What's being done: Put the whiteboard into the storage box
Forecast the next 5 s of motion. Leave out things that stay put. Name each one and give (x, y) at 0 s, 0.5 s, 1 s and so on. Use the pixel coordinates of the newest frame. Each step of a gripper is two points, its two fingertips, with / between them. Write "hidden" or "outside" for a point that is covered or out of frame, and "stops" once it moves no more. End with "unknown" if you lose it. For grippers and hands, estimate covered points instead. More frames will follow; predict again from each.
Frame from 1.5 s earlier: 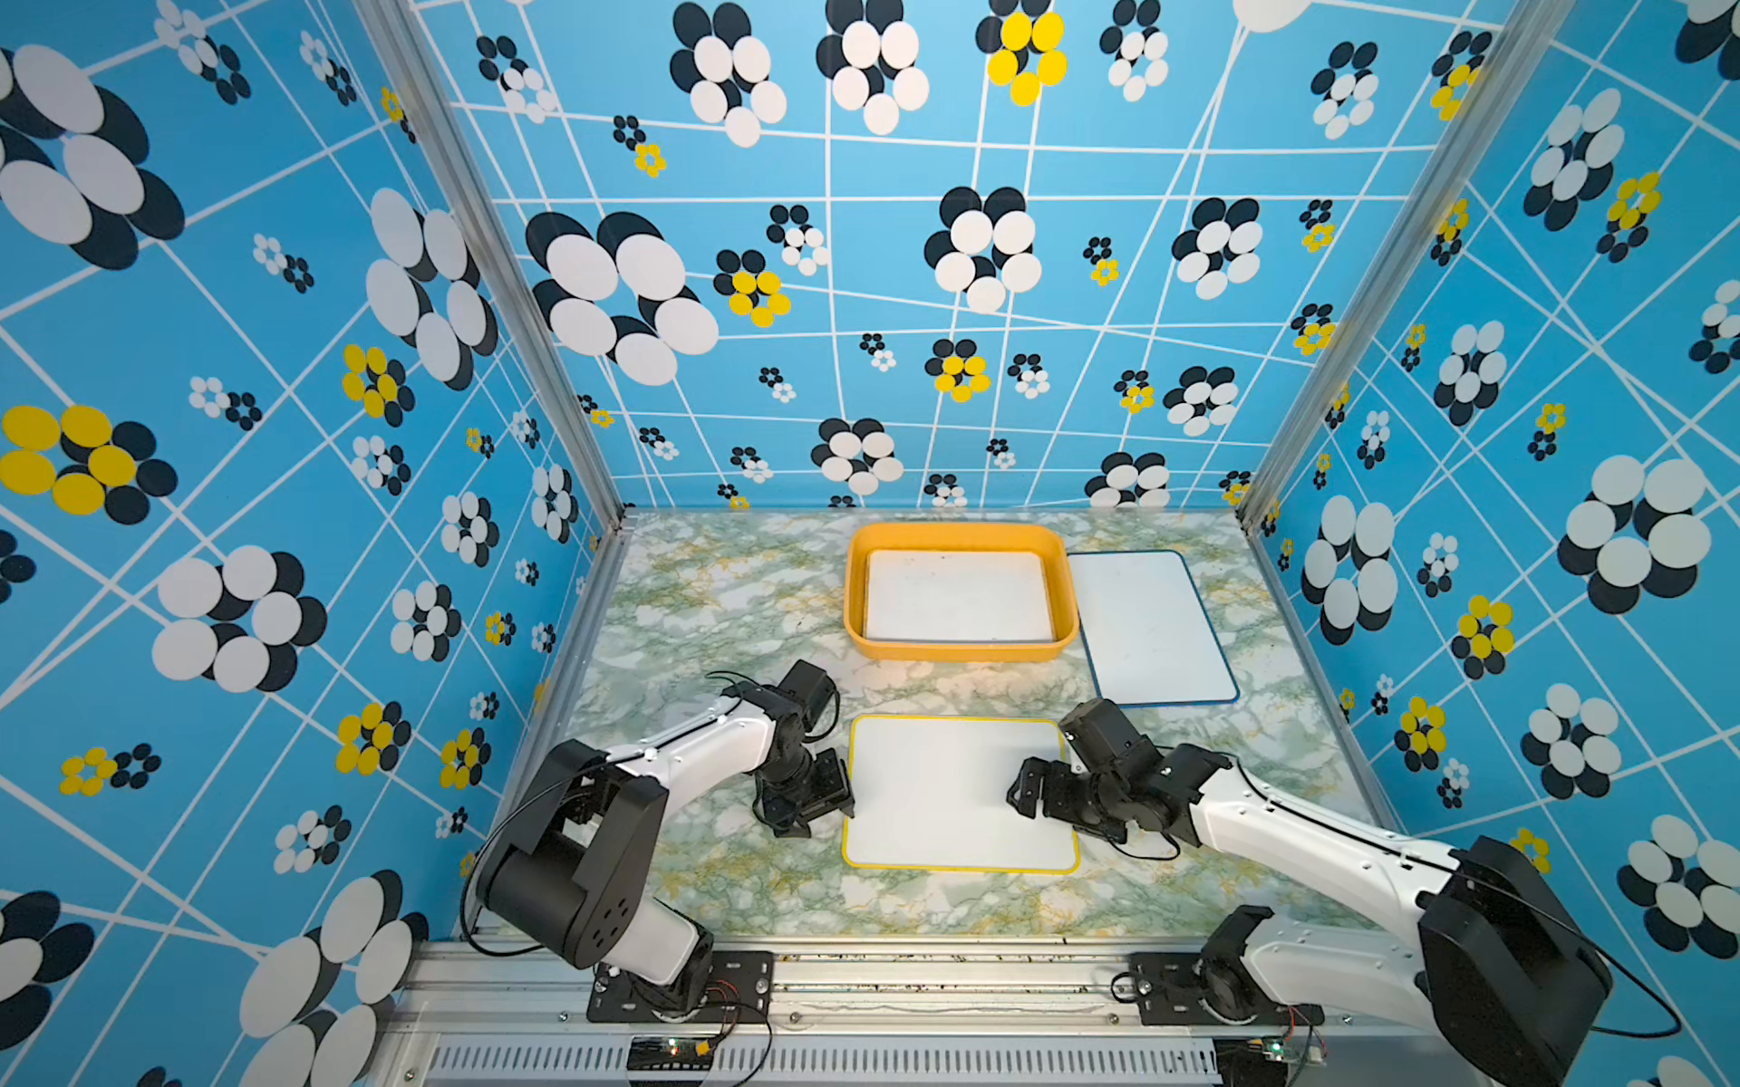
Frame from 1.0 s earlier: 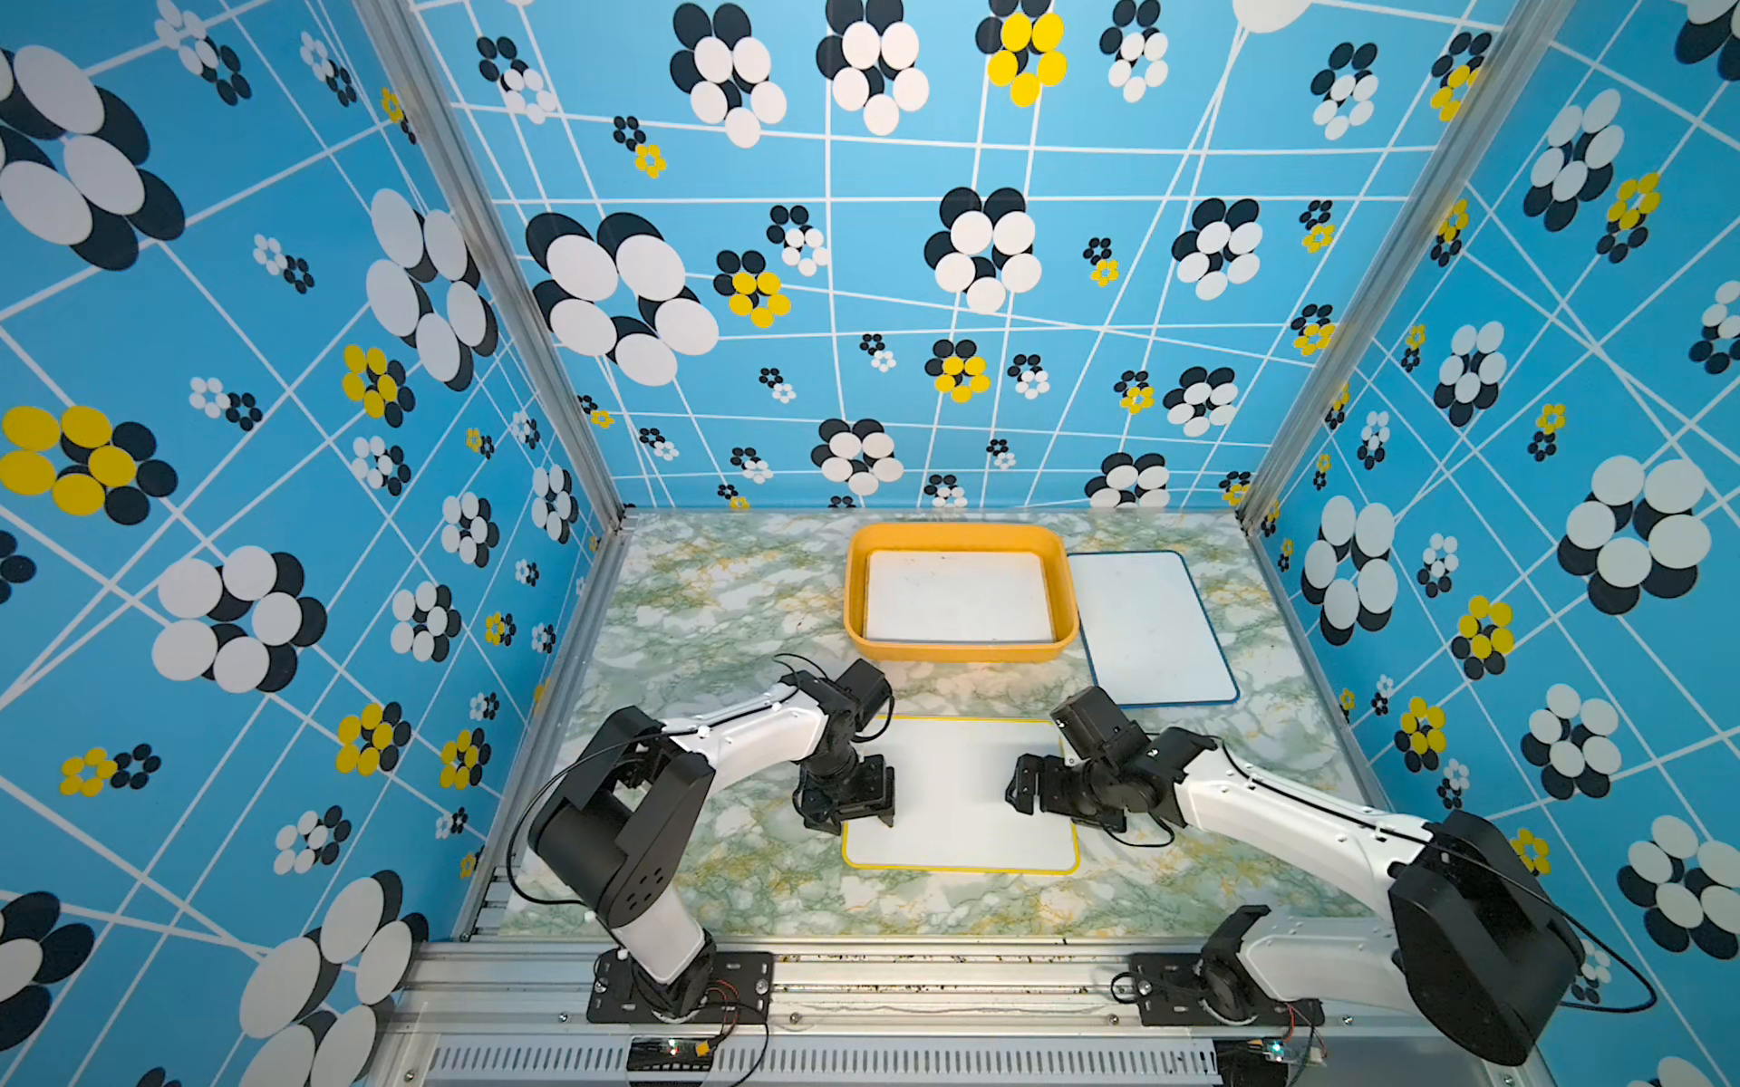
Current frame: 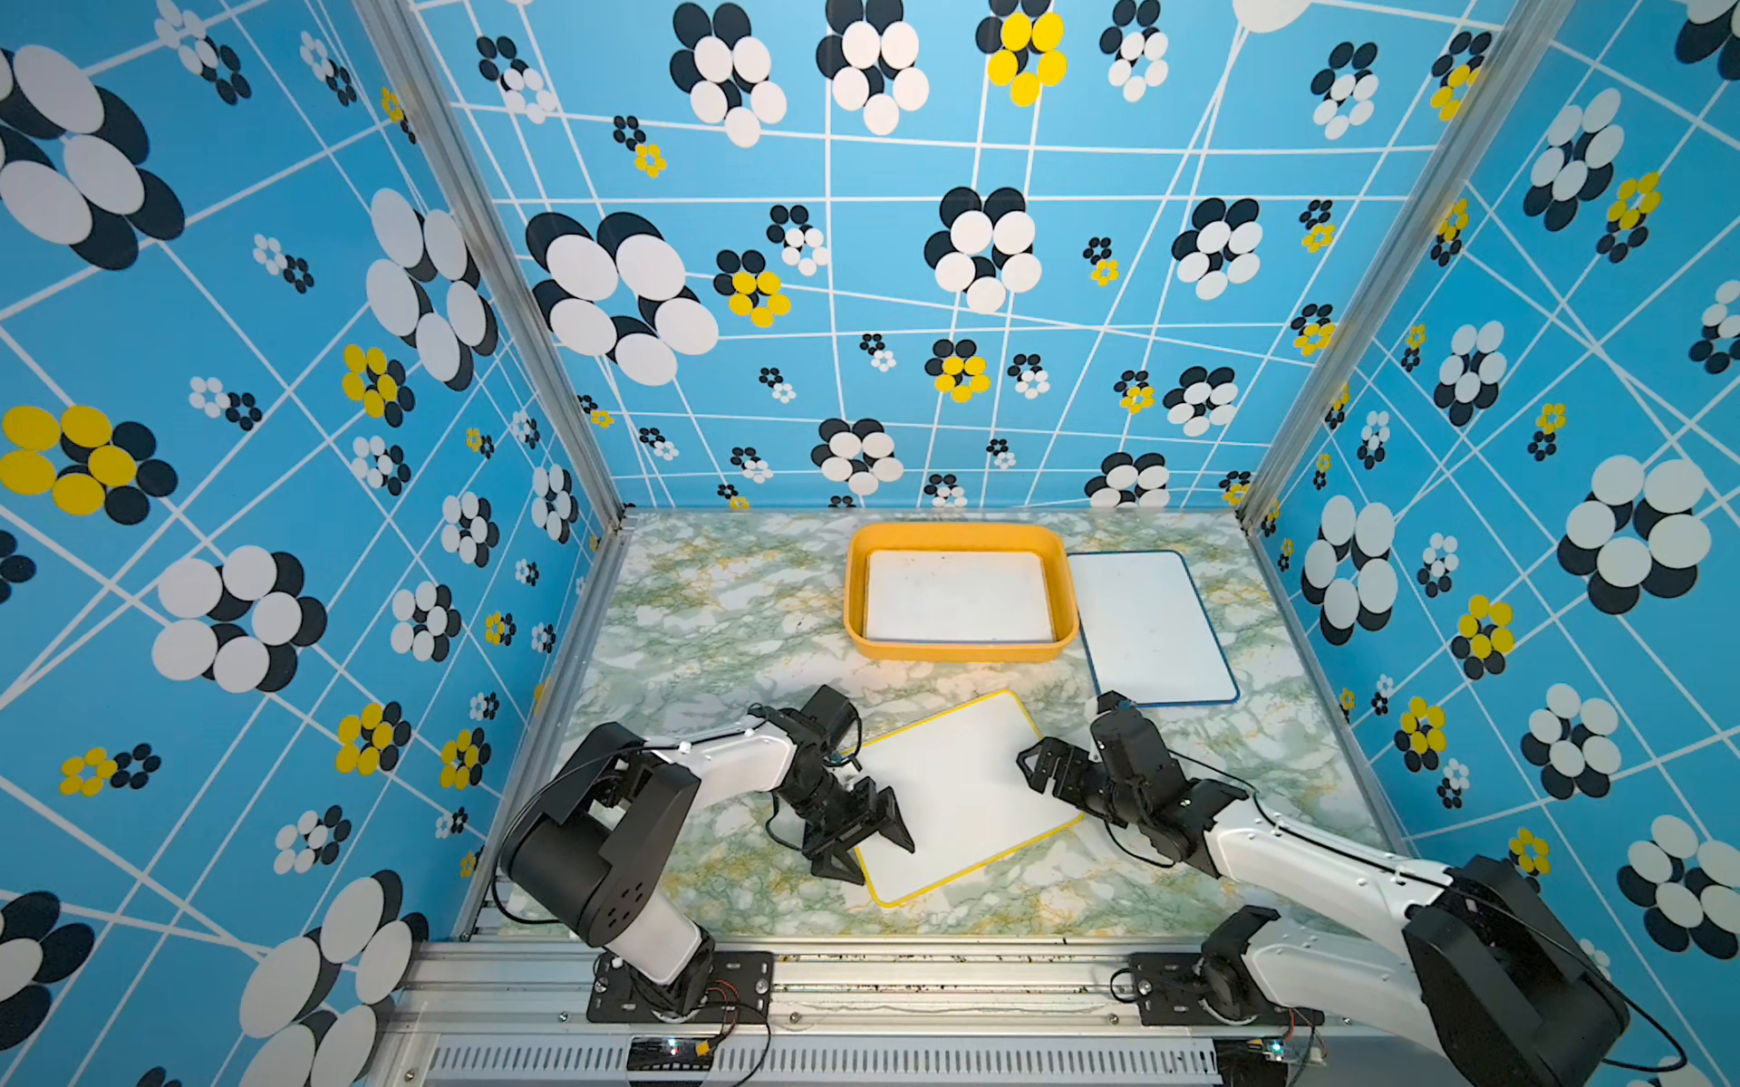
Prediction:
yellow-framed whiteboard: (957, 794) (947, 790) (937, 786) (927, 783) (935, 769) (944, 755) (948, 761) (943, 788) stops
robot's left gripper: (865, 878)/(911, 847) (831, 837)/(884, 821) (800, 804)/(867, 799) (817, 807)/(883, 797) (830, 797)/(885, 765) (846, 754)/(890, 725) (843, 804)/(903, 787) (830, 822)/(895, 808) (817, 830)/(885, 825) (829, 856)/(894, 832) (848, 851)/(896, 808)
robot's right gripper: (1017, 760)/(1069, 783) (1010, 793)/(1061, 820) (1017, 814)/(1074, 838) (992, 793)/(1043, 813) (1001, 775)/(1050, 796) (1007, 758)/(1057, 779) (1009, 761)/(1059, 780) (1008, 795)/(1060, 814) (1004, 802)/(1059, 817) (1001, 791)/(1051, 807) (1012, 778)/(1062, 794)

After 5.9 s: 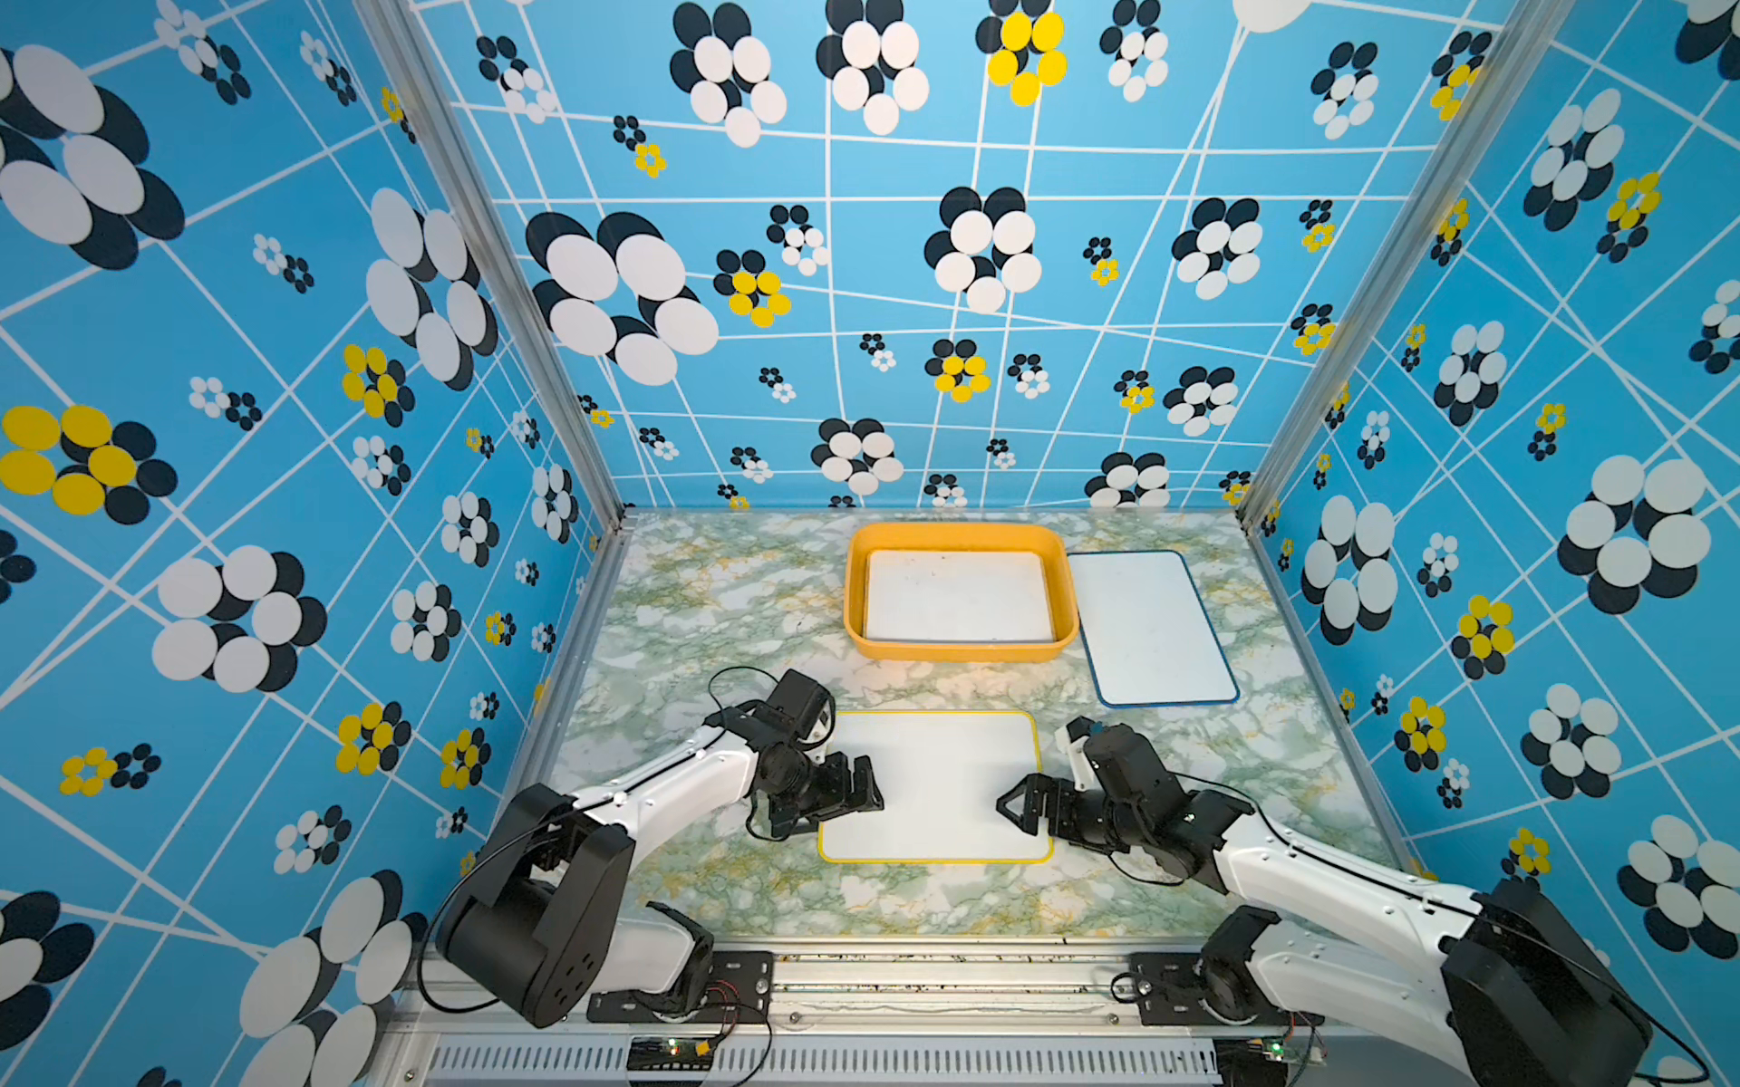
yellow-framed whiteboard: (932, 783) (932, 784) (929, 779) (928, 766) (939, 758) (949, 750) (939, 774) (934, 785) (938, 776) stops
robot's left gripper: (820, 826)/(881, 806) (807, 814)/(875, 814) (824, 821)/(892, 813) (827, 821)/(887, 790) (848, 784)/(898, 757) (849, 789)/(893, 755) (822, 817)/(881, 796) (803, 823)/(867, 814) (818, 827)/(882, 814) (840, 827)/(892, 794) (853, 820)/(897, 782)
robot's right gripper: (999, 806)/(1050, 822) (1016, 814)/(1073, 829) (996, 796)/(1047, 807) (995, 771)/(1041, 783) (1008, 757)/(1059, 771) (1006, 758)/(1058, 771) (997, 801)/(1049, 811) (1005, 803)/(1056, 819) (997, 799)/(1043, 815) (1004, 762)/(1049, 775) (1017, 775)/(1067, 788)

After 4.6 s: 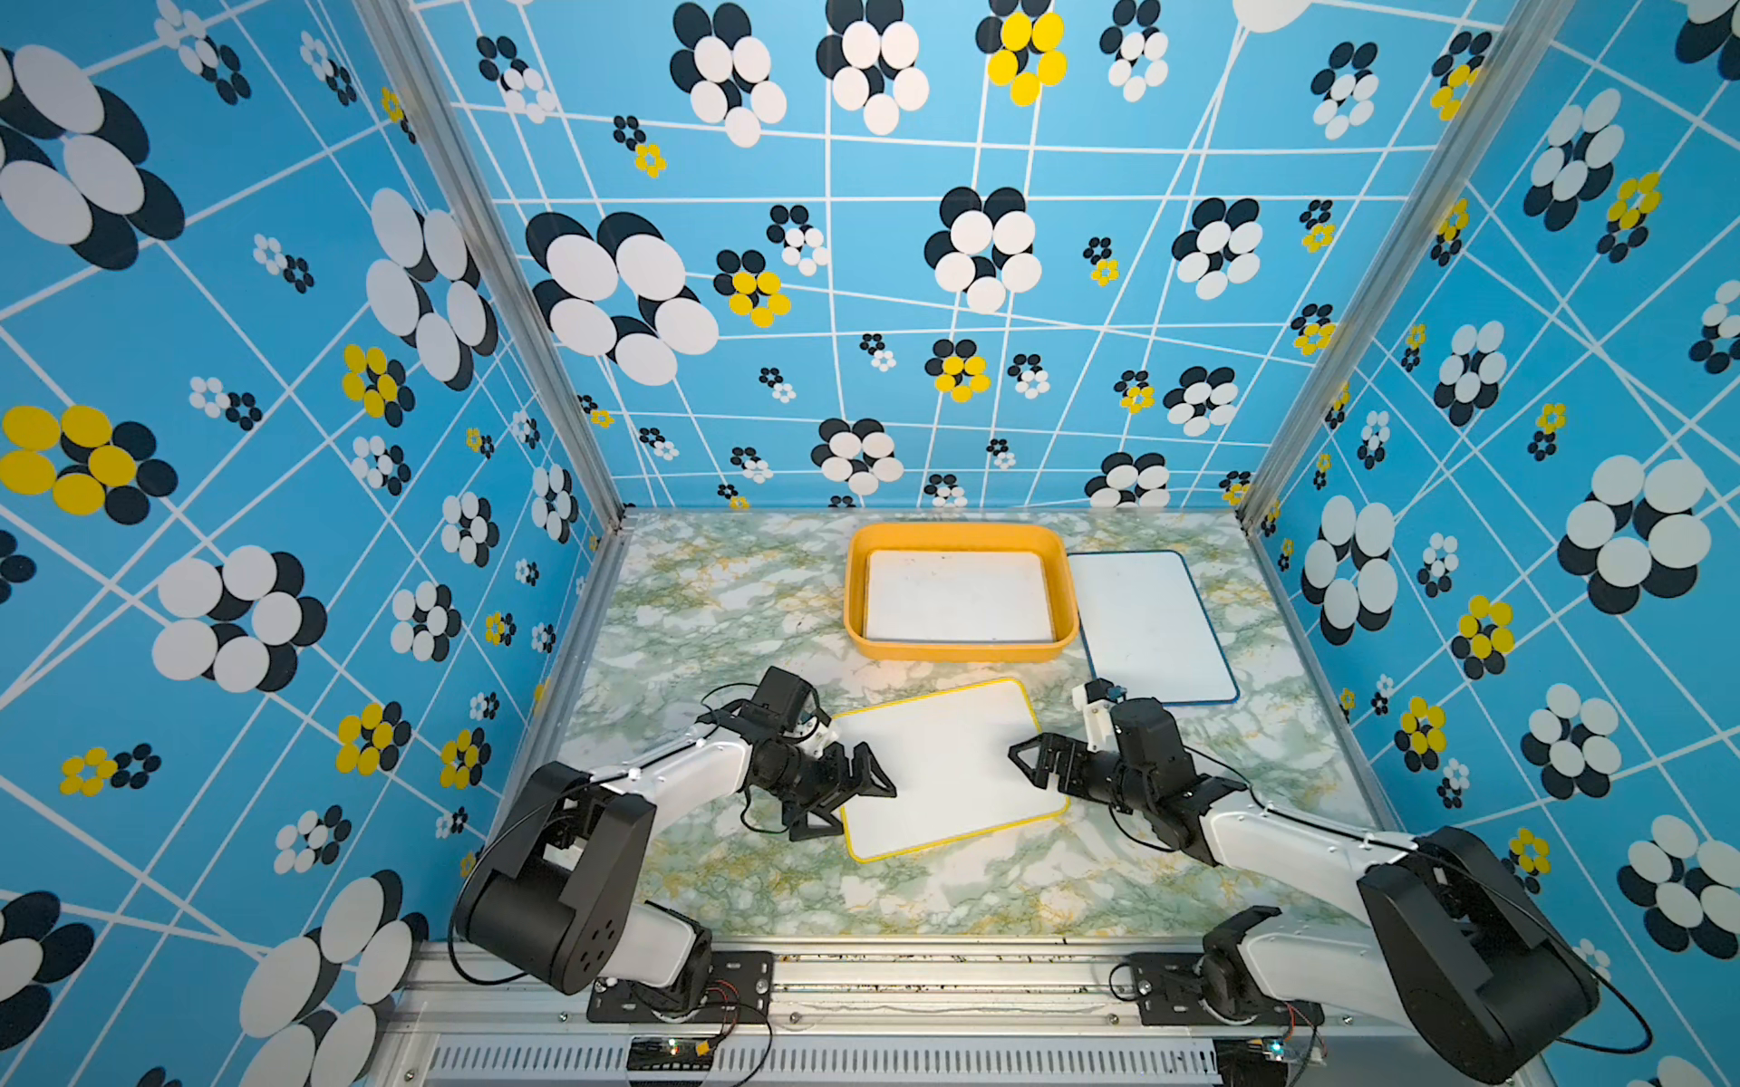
yellow-framed whiteboard: (943, 766) (947, 770) (949, 774) (953, 770) (963, 754) (978, 726) (855, 782) (791, 813) (794, 812) (799, 811) (846, 789)
robot's left gripper: (848, 829)/(897, 793) (852, 816)/(896, 779) (847, 822)/(896, 788) (853, 817)/(875, 801) (865, 798)/(873, 792) (888, 757)/(889, 756) (940, 729)/(940, 729) (791, 707)/(821, 692) (692, 817)/(752, 783) (708, 849)/(763, 800) (793, 818)/(838, 765)
robot's right gripper: (1009, 757)/(1054, 770) (1017, 775)/(1067, 789) (1011, 778)/(1061, 792) (1014, 774)/(1064, 788) (1017, 766)/(1068, 780) (1021, 757)/(1071, 771) (976, 818)/(1010, 828) (985, 828)/(1026, 841) (962, 815)/(1005, 829) stops

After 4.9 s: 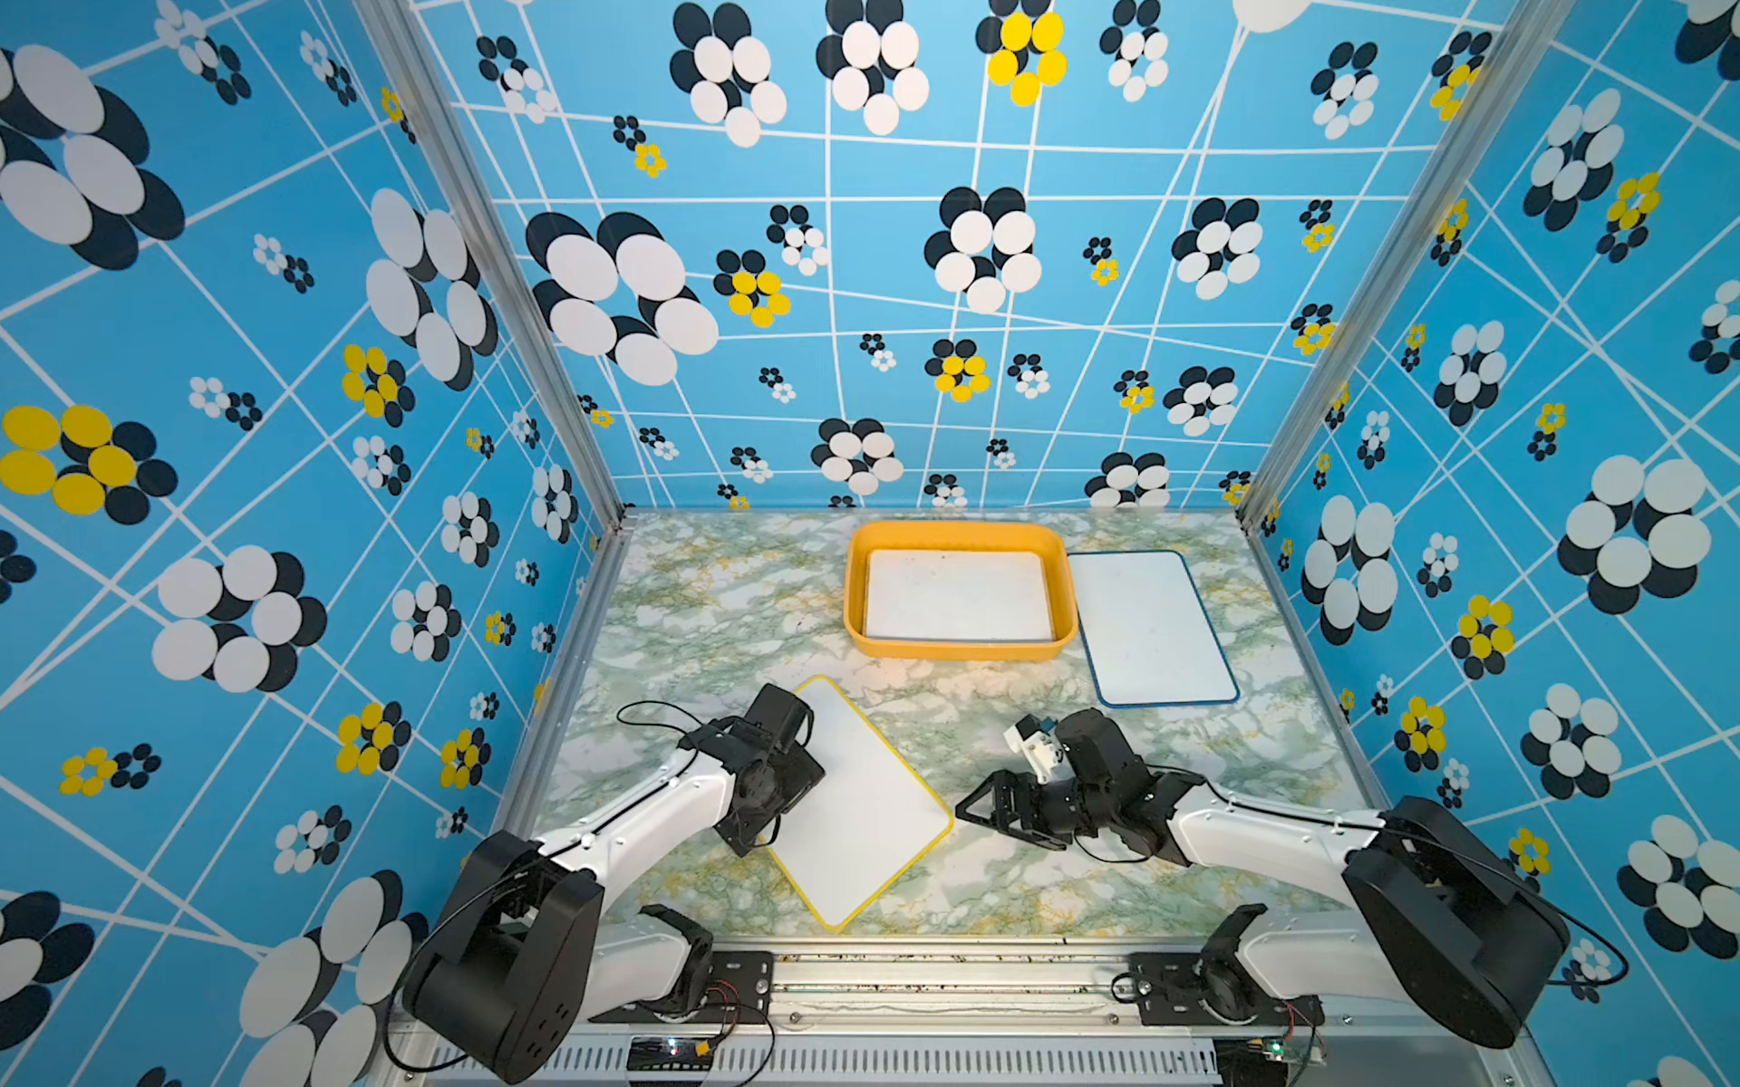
yellow-framed whiteboard: (829, 799) (911, 747) (927, 736) (932, 736) (944, 751) (944, 741) (930, 763) (921, 785) (913, 802) (915, 802) (925, 789)
robot's left gripper: (754, 837)/(806, 786) (862, 801)/(898, 747) (774, 732)/(836, 706) (822, 718)/(881, 712) (838, 754)/(891, 737) (883, 770)/(915, 737) (858, 789)/(900, 758) (819, 828)/(875, 800) (817, 824)/(869, 795) (836, 819)/(875, 788) (846, 806)/(859, 796)
robot's right gripper: (958, 811)/(998, 827) (980, 814)/(1026, 831) (1004, 789)/(1059, 808) (987, 764)/(1041, 784) (995, 756)/(1050, 778) (992, 754)/(1046, 771) (980, 784)/(1031, 797) stops

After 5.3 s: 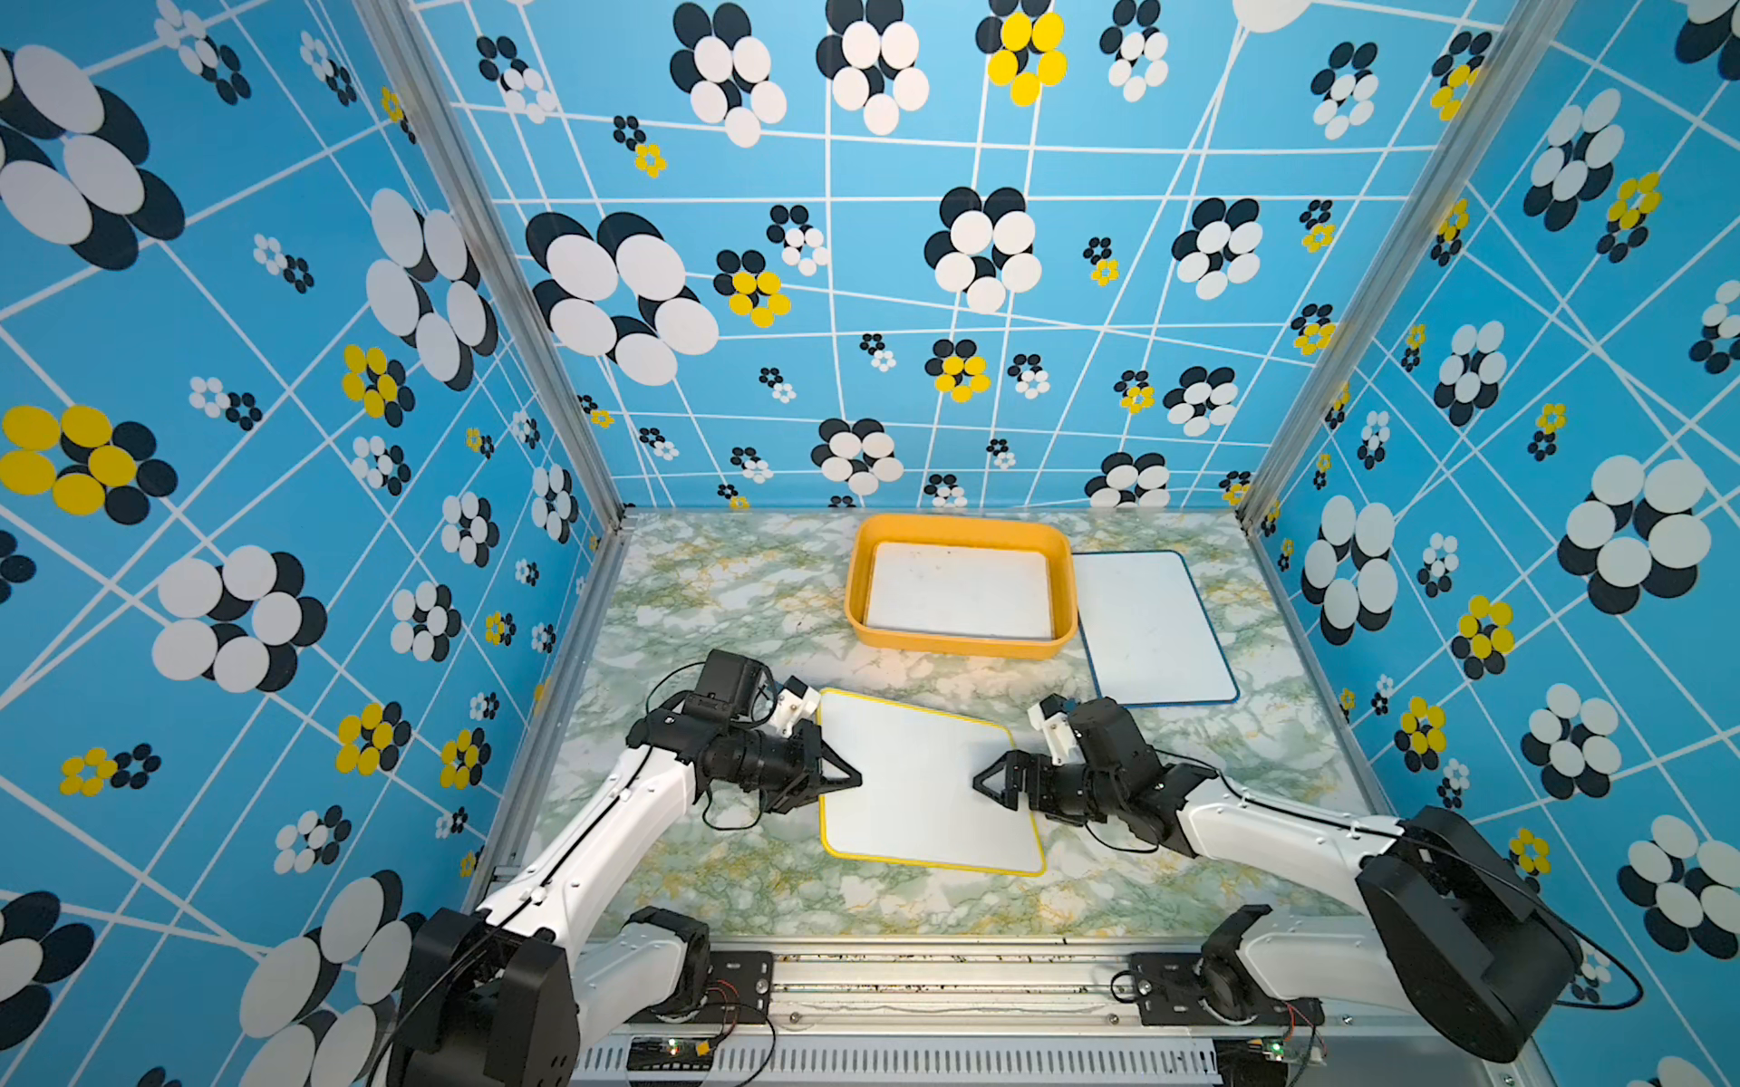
yellow-framed whiteboard: (930, 783) (923, 780) (917, 780) (915, 777) (924, 750) (939, 684) (954, 612) (962, 544) (959, 549) (955, 578) (957, 587)
robot's left gripper: (854, 786)/(859, 783) (855, 777)/(858, 775) (840, 786)/(853, 776) (843, 780)/(855, 770) (851, 761)/(853, 759) (856, 713)/(858, 712) (891, 590)/(893, 588) (905, 516)/(907, 514) (907, 530)/(909, 528) (879, 582)/(905, 558) (858, 582)/(890, 559)
robot's right gripper: (976, 783)/(1021, 797) (984, 789)/(1030, 804) (979, 787)/(1020, 805) (977, 785)/(1016, 804) (984, 793)/(1024, 814) (1017, 764)/(1068, 780) (1073, 717)/(1134, 738) (1110, 686)/(1174, 715) (1121, 693)/(1180, 724) (1119, 680)/(1166, 703) (1105, 670)/(1138, 686)

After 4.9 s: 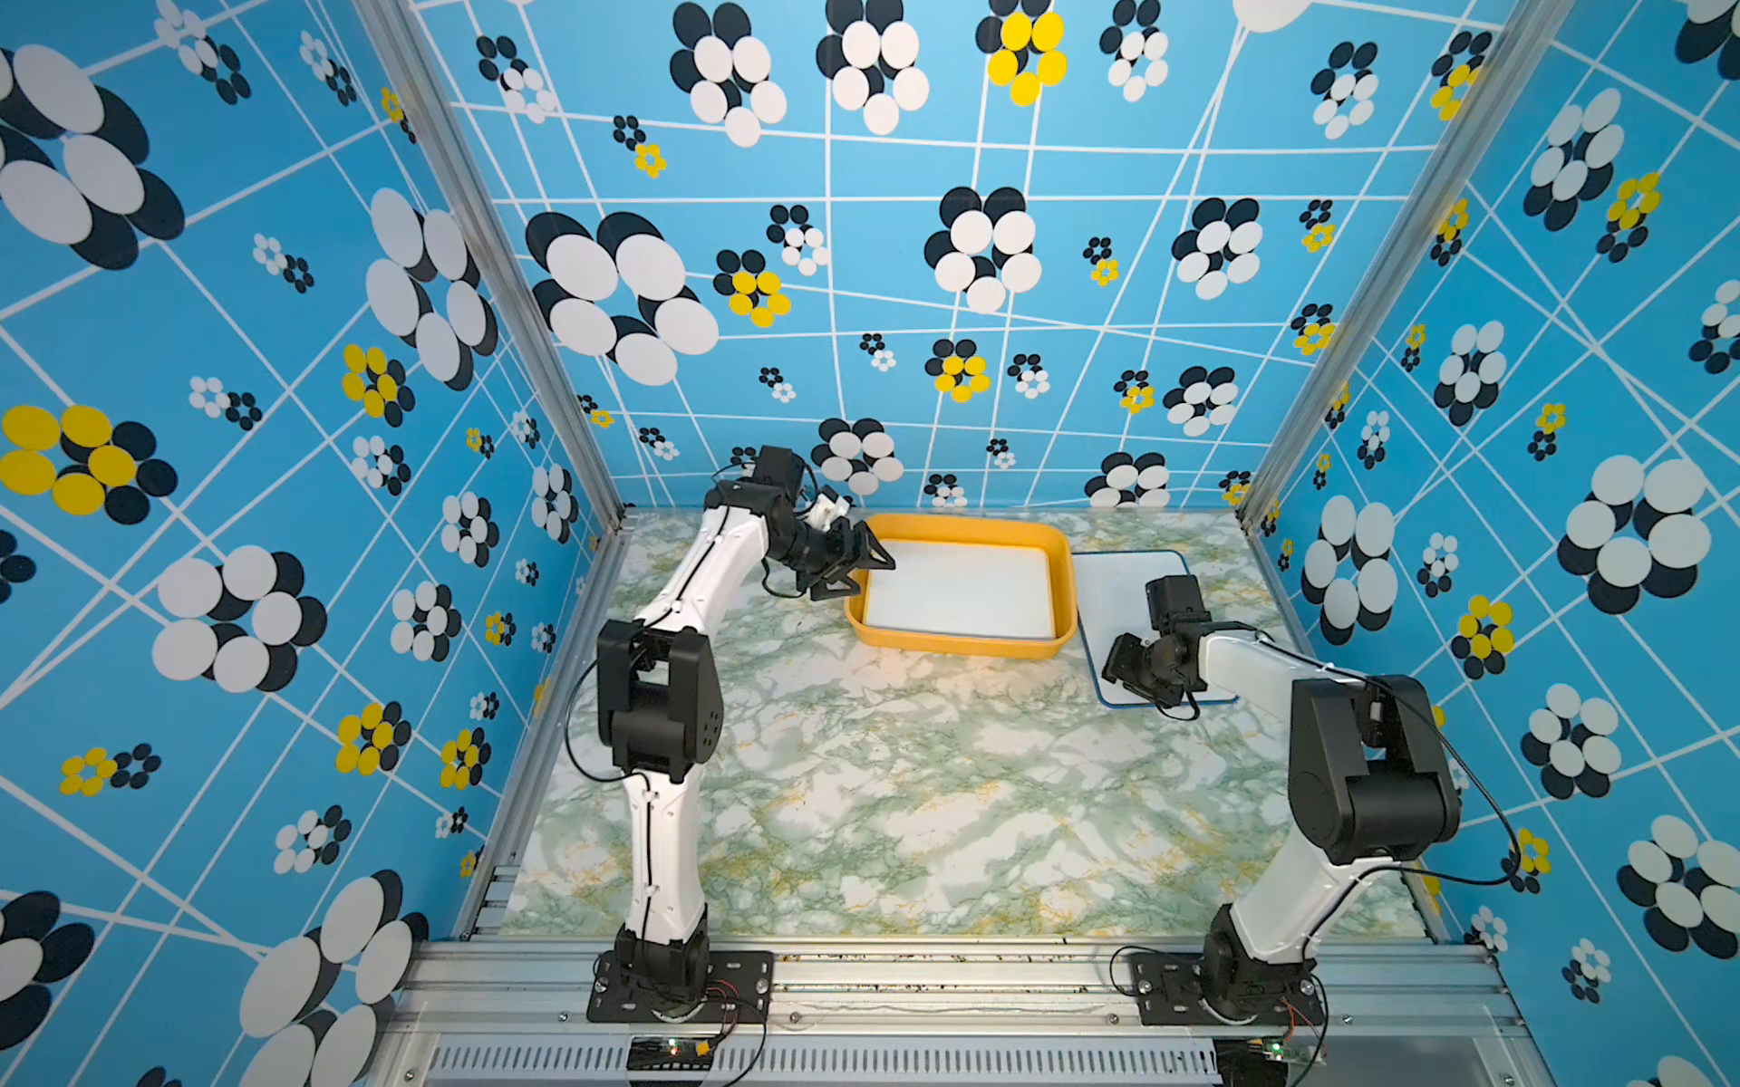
blue-framed whiteboard: (1150, 625) (1147, 633) (1099, 685) (1043, 747) (997, 796) (993, 796) (992, 796) (982, 795) (962, 796) (941, 810) (941, 810)
robot's left gripper: (860, 588)/(893, 564) (826, 629)/(856, 602) (806, 656)/(833, 626) (799, 692)/(826, 664) (780, 764)/(815, 736) (802, 854)/(850, 832) (843, 847)/(896, 818) (876, 834)/(929, 804) (847, 824)/(902, 793) (828, 819)/(888, 805) (830, 820)/(885, 794)
robot's right gripper: (1106, 670)/(1139, 686) (1108, 690)/(1141, 706) (1057, 726)/(1091, 736) (957, 775)/(990, 779) (838, 752)/(868, 756) (907, 723)/(957, 717) (1056, 755)/(1117, 760) (1034, 758)/(1087, 766) (1017, 767)/(1065, 780) (1011, 799)/(1055, 817) (1011, 798)/(1054, 818)

